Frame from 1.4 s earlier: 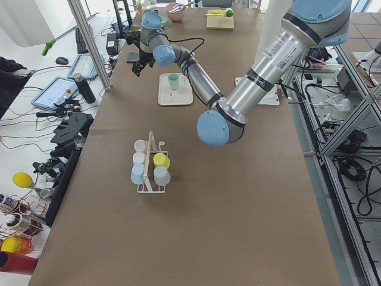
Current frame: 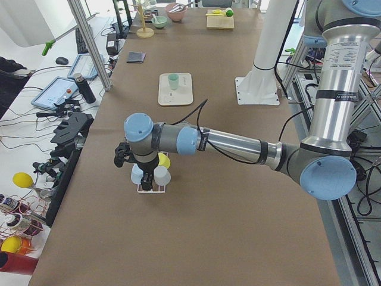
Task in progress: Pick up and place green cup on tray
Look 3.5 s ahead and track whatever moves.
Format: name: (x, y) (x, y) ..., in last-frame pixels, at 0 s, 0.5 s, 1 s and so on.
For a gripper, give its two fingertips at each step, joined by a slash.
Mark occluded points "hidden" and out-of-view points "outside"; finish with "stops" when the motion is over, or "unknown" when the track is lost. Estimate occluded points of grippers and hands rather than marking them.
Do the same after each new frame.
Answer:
robot's left gripper: (151, 185)/(155, 165) (155, 213)/(161, 191) (155, 214)/(162, 192) (157, 216)/(163, 194) (159, 222)/(165, 200) (157, 220)/(164, 198) stops

